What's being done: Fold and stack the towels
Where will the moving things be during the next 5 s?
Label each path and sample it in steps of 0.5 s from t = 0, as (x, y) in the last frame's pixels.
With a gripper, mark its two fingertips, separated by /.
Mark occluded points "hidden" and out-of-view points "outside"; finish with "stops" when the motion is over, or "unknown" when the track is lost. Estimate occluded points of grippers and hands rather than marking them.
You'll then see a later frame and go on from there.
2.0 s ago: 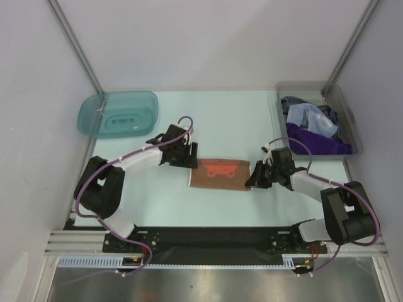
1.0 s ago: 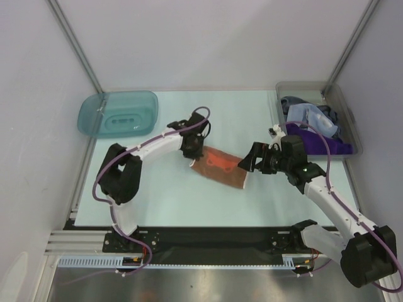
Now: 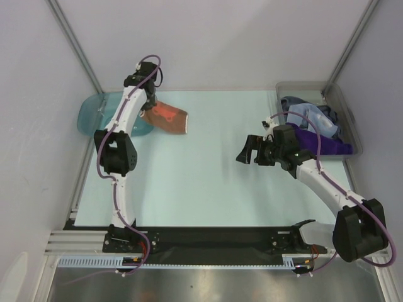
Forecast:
brown and orange towel: (166, 118) (150, 113) (136, 115) (127, 120) stops
light blue bear towel: (312, 119) (312, 119) (312, 119) (312, 119) (312, 119) (312, 118) (313, 114) (311, 95) (258, 99) (231, 167) (224, 185)
robot's left gripper: (144, 110)/(144, 110) (126, 107)/(126, 107) (109, 111)/(109, 111) (103, 121)/(108, 120) (109, 104)/(123, 102) (179, 112)/(197, 115) (190, 136)/(209, 141) (191, 135)/(209, 140) (175, 126)/(196, 130) (173, 148)/(193, 148) (209, 136)/(224, 139)
robot's right gripper: (237, 158)/(254, 160) (238, 159)/(254, 160) (238, 158)/(255, 159) (239, 157)/(256, 158) (238, 148)/(255, 150) (290, 101)/(309, 112) (305, 120)/(318, 128) (324, 71)/(324, 71) (259, 90)/(259, 90) (225, 183)/(236, 180) (253, 135)/(262, 137)

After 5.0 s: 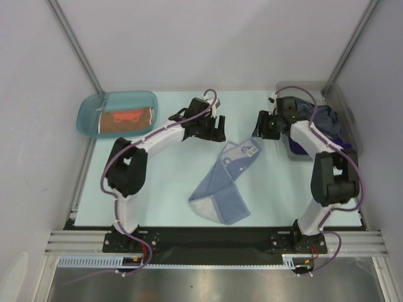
robot's left gripper: (210, 136)/(225, 139) (222, 131)/(232, 133) (224, 138)/(232, 140) (227, 140)/(232, 141) (231, 143)/(231, 143) (204, 140)/(204, 140) (197, 159)/(197, 159) (201, 159)/(201, 159) (201, 157)/(201, 157) stops
robot's right gripper: (252, 135)/(262, 137) (247, 136)/(256, 137) (248, 141)/(255, 141) (248, 140)/(256, 140) (249, 140)/(252, 140) (241, 134)/(241, 134) (248, 145)/(256, 147) (241, 152)/(250, 157) (242, 160)/(251, 165) (241, 161)/(250, 165) (244, 168)/(251, 171)

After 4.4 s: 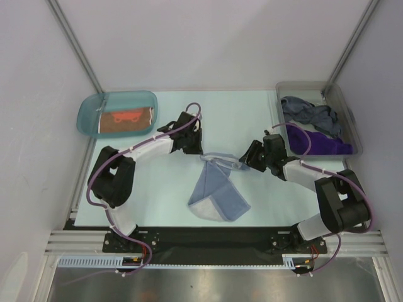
light blue bear towel: (219, 189) (219, 187) (219, 185) (229, 159) (232, 152) (226, 152) (214, 143) (213, 150) (213, 159) stops
robot's left gripper: (202, 153)/(202, 153) (201, 155)/(201, 155) (202, 154)/(202, 154) (191, 108)/(191, 108) (185, 121)/(185, 121) (190, 90)/(190, 90) (189, 94)/(189, 94) (187, 113)/(187, 113) (186, 140)/(186, 140) (185, 150)/(185, 150) (186, 159)/(186, 159)
robot's right gripper: (240, 160)/(248, 164) (244, 167)/(252, 170) (246, 167)/(246, 167) (265, 113)/(265, 113) (279, 136)/(279, 136) (257, 91)/(257, 91) (244, 98)/(244, 98) (242, 117)/(242, 117) (243, 144)/(243, 144) (243, 154)/(243, 154) (243, 164)/(243, 164)

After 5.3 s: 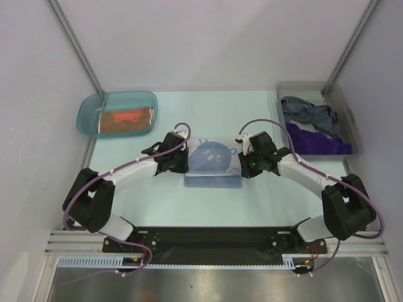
robot's left gripper: (186, 169)/(188, 169) (181, 173)/(192, 174) (186, 178)/(193, 178) (186, 180)/(192, 180) (188, 180)/(188, 180) (186, 175)/(186, 175) (186, 177)/(186, 177) (185, 179)/(185, 179) stops
robot's right gripper: (242, 174)/(244, 174) (240, 179)/(246, 178) (243, 182)/(248, 183) (240, 180)/(244, 181) (242, 180)/(243, 180) (241, 176)/(242, 176) (240, 177)/(241, 177) (239, 179)/(239, 179) stops

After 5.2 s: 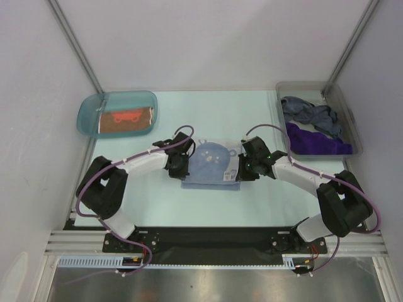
light blue bear towel: (212, 164) (212, 166) (212, 168) (212, 169) (212, 169) (212, 169) (212, 169) (212, 168) (213, 158) (216, 133) (224, 155)
robot's left gripper: (183, 178)/(183, 178) (182, 180)/(182, 180) (183, 186)/(183, 186) (179, 163)/(188, 163) (179, 143)/(188, 146) (182, 143)/(191, 147) (186, 142)/(191, 145) (188, 147)/(188, 148) (188, 135)/(188, 135) (185, 114)/(185, 114) (187, 132)/(187, 132)
robot's right gripper: (237, 179)/(237, 179) (238, 183)/(239, 183) (239, 188)/(239, 188) (241, 172)/(246, 173) (240, 148)/(246, 147) (240, 151)/(244, 150) (239, 152)/(242, 151) (240, 151)/(241, 150) (242, 138)/(242, 138) (248, 114)/(248, 114) (255, 129)/(255, 129)

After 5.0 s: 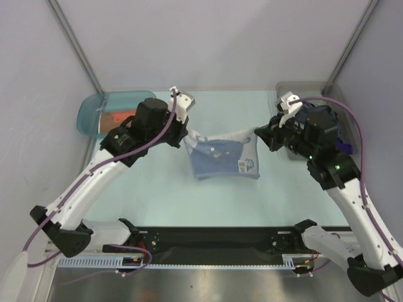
light blue bear towel: (224, 155) (216, 166) (214, 157) stops
robot's left gripper: (187, 132)/(187, 132) (189, 143)/(189, 143) (177, 121)/(187, 123) (184, 169)/(193, 169) (185, 172)/(189, 172) stops
robot's right gripper: (256, 130)/(256, 130) (242, 142)/(242, 142) (243, 124)/(248, 125) (246, 165)/(250, 167) (240, 172)/(244, 173) (242, 172)/(242, 172) (241, 172)/(241, 172) (241, 170)/(241, 170) (240, 170)/(241, 170) (238, 167)/(238, 168) (238, 167)/(238, 168)

